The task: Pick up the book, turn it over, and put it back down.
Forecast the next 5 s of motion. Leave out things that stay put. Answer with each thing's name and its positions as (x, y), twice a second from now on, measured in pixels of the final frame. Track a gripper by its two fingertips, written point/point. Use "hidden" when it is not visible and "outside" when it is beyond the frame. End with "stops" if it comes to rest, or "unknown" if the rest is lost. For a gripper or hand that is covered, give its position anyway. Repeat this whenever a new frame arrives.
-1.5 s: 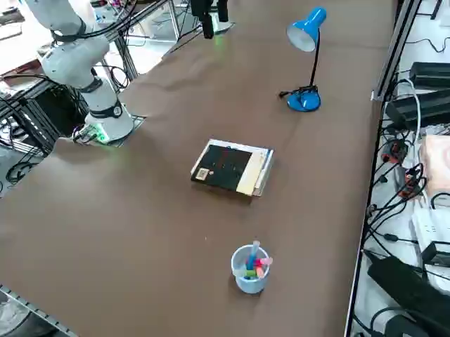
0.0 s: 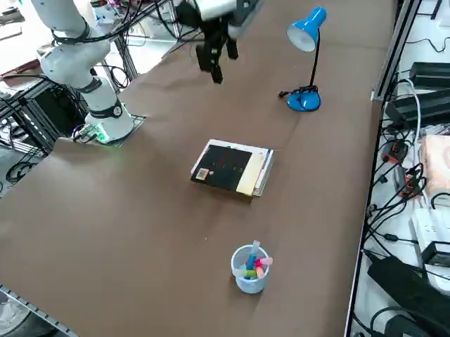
gripper: (218, 83)/(234, 59) (217, 133)/(229, 102) (218, 172)/(224, 140) (216, 187)/(218, 160) (213, 195)/(213, 171) (216, 196)/(215, 174) (220, 192)/(218, 171) (223, 190)/(221, 171) (223, 190)/(221, 172) (224, 189)/(222, 173) (227, 185)/(226, 171)

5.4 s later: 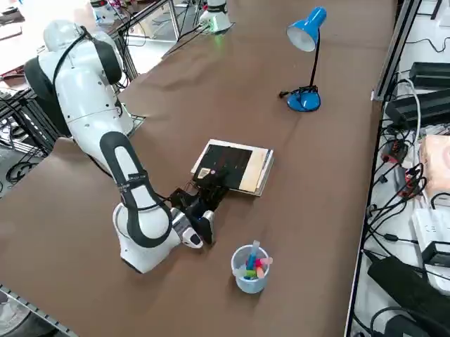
black book with cream band: (229, 166) (229, 165) (229, 163) (227, 162) (225, 162) (220, 154) (215, 145) (212, 134) (214, 118) (221, 110) (231, 110)
gripper: (227, 185)/(226, 171) (227, 182)/(227, 171) (226, 178)/(226, 172) (225, 174)/(225, 172) (224, 170)/(223, 167) (219, 167)/(219, 164) (214, 140)/(215, 137) (213, 126)/(215, 123) (222, 103)/(223, 100) (234, 91)/(235, 90) (245, 94)/(246, 95)

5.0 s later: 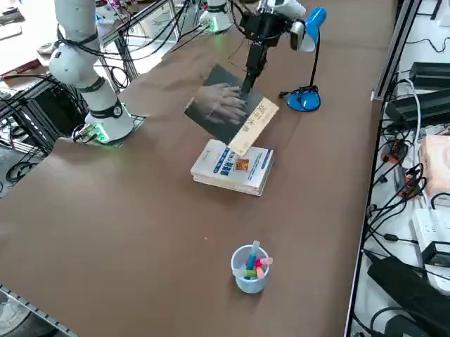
black book with cream band: (231, 110) (232, 120) (232, 131) (234, 140) (235, 145) (236, 148) (236, 150) stops
gripper: (245, 94)/(246, 95) (246, 111)/(246, 112) (243, 114)/(244, 116) (241, 123)/(242, 125) (244, 130)/(245, 131) (245, 132)/(246, 133) (244, 133)/(244, 134) (242, 134)/(243, 135) stops

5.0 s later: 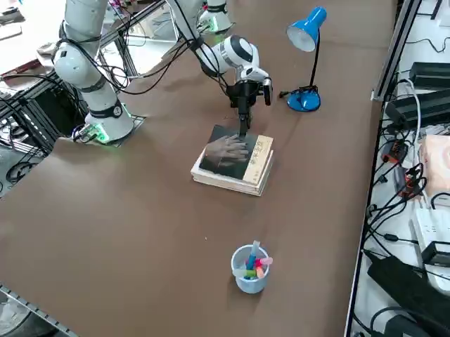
gripper: (243, 134)/(244, 138) (242, 129)/(245, 140) (242, 128)/(245, 141) (241, 131)/(245, 143) (241, 133)/(246, 144) (242, 132)/(248, 141) (241, 134)/(249, 141) (238, 135)/(248, 140) (235, 135)/(246, 140) (235, 135)/(248, 138) (240, 121)/(255, 121)

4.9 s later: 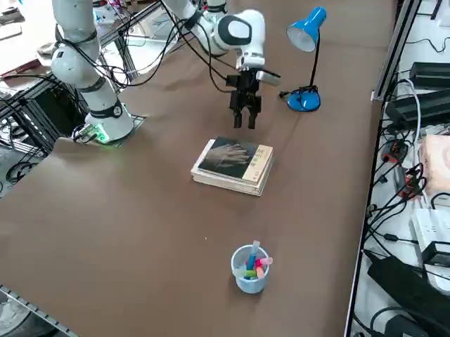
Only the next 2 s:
gripper: (238, 127)/(252, 128) (242, 103)/(256, 100) (240, 87)/(251, 80) (236, 76)/(246, 63) (227, 52)/(239, 37)

